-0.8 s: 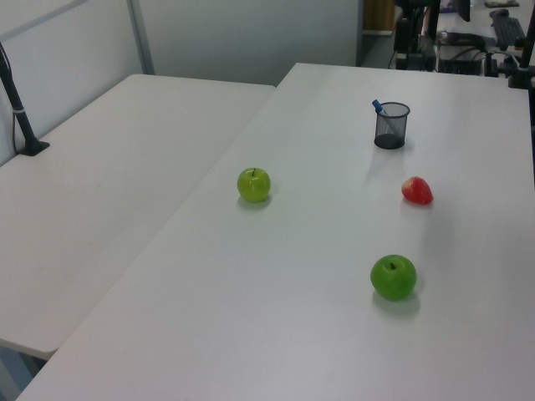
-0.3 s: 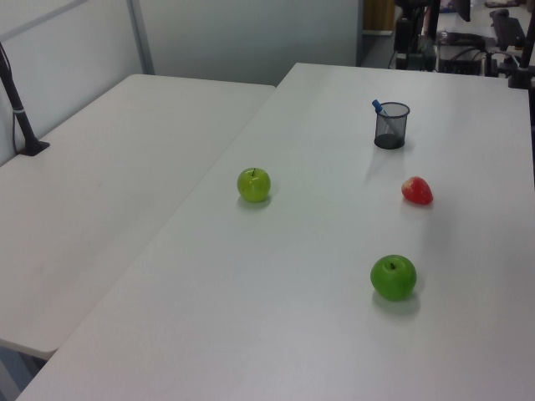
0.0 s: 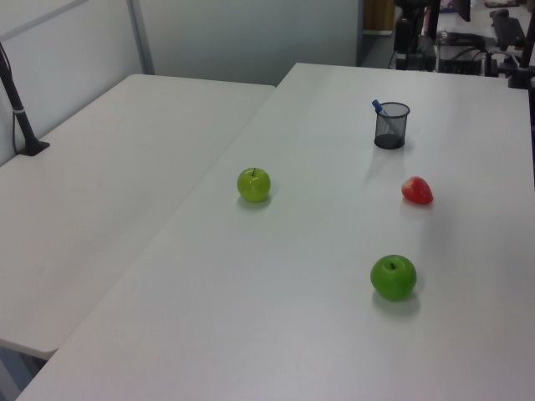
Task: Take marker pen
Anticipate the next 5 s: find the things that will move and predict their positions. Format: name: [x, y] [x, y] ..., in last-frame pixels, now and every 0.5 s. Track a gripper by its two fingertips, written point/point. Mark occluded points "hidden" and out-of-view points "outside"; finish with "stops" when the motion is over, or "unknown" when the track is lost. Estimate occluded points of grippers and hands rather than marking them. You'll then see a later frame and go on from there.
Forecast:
blue and white marker pen: [387, 120] [387, 120] [387, 120] [387, 120] [387, 120] [387, 120] [388, 121] [388, 121] [388, 103] [389, 81] [370, 98]
black two-finger gripper: [400, 68]/[405, 58] [399, 68]/[404, 58] [394, 70]/[400, 59] [383, 87]/[388, 75] [377, 102]/[382, 89] [373, 113]/[379, 100] [374, 110]/[377, 103] [374, 109]/[377, 103] [374, 91]/[378, 85] [374, 67]/[379, 62] [354, 81]/[360, 77]

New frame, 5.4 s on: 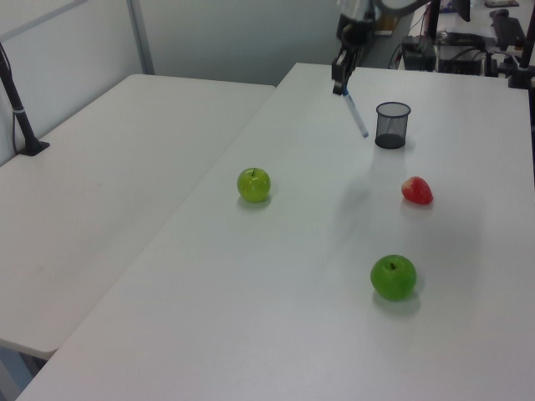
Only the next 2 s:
blue and white marker pen: [354, 112] [351, 164] [355, 197] [357, 206] [357, 206]
black two-finger gripper: [338, 94]/[344, 89] [331, 147]/[337, 142] [331, 178]/[339, 171] [326, 188]/[342, 173] [344, 133]/[359, 115]

